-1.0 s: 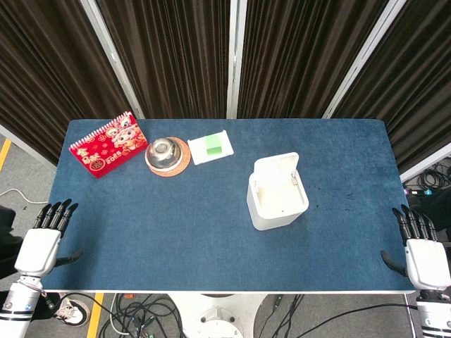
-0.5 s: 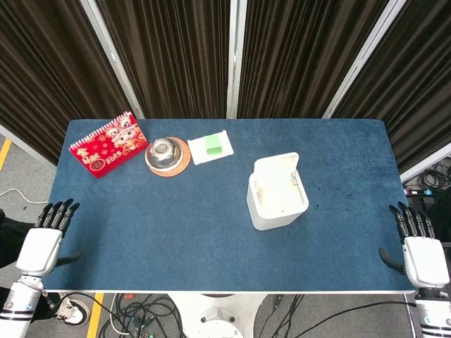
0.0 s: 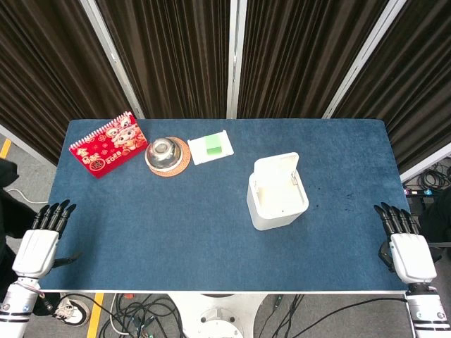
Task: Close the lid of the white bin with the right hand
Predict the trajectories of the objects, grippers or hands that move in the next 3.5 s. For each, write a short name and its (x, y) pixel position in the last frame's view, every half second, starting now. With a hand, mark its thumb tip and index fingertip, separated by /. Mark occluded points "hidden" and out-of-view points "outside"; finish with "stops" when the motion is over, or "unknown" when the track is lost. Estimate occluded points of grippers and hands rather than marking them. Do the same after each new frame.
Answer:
white bin lid: (276, 168) (276, 168) (276, 168) (276, 168) (273, 174) (278, 190) stops
right robot hand: (380, 252)/(374, 206) (346, 210)/(327, 164) (296, 179)/(273, 139) (285, 186)/(261, 150) (293, 197)/(268, 161) (301, 219)/(273, 184) (300, 221)/(273, 188) (315, 213)/(289, 173)

